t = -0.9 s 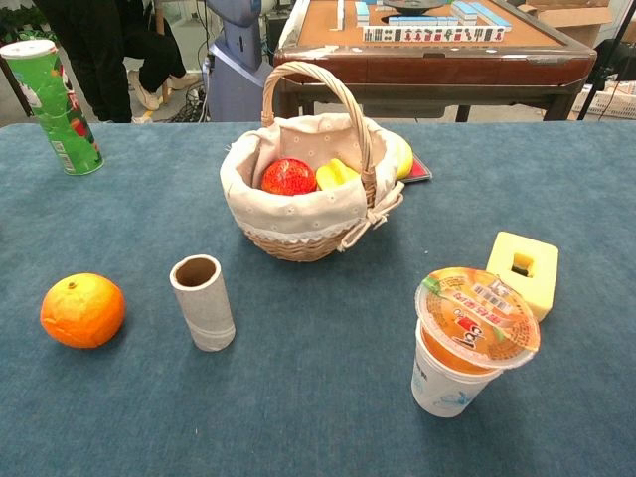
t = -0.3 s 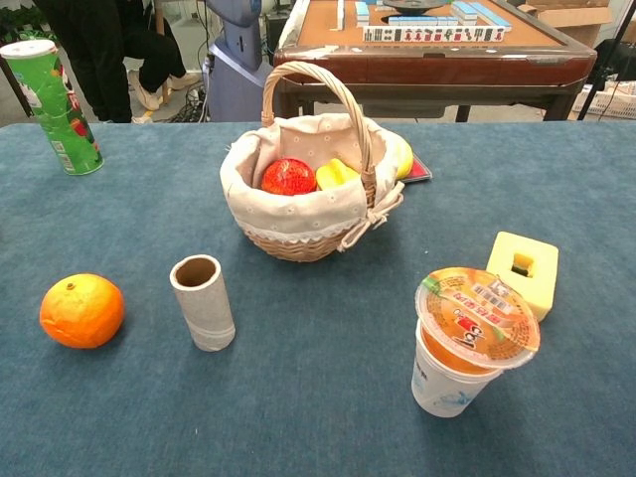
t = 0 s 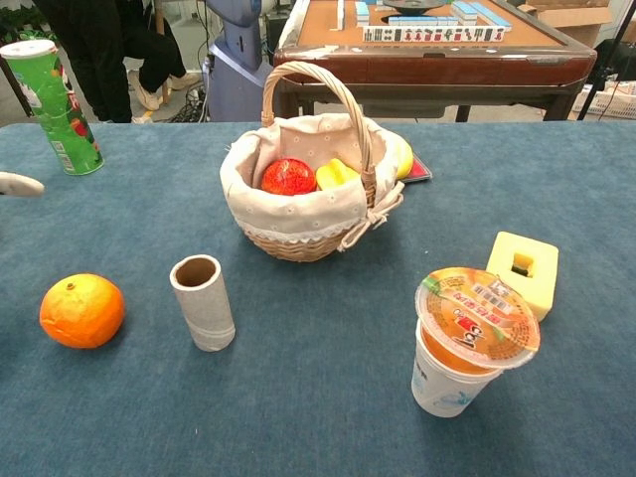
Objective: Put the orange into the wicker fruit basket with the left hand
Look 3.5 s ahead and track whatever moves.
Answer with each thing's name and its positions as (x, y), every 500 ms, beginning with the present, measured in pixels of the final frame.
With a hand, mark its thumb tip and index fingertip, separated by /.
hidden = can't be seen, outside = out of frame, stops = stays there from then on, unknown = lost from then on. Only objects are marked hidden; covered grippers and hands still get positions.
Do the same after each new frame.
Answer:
orange: (82, 310) (82, 310) (75, 292) (96, 133) (206, 129) (254, 142) (289, 164) (266, 173)
left robot hand: (0, 288)/(44, 189) (48, 352)/(125, 260) (66, 327)/(116, 263) (97, 172)/(134, 103) (206, 167)/(240, 102) (241, 167)/(281, 88) (165, 154)/(202, 50) (9, 199)/(48, 115)

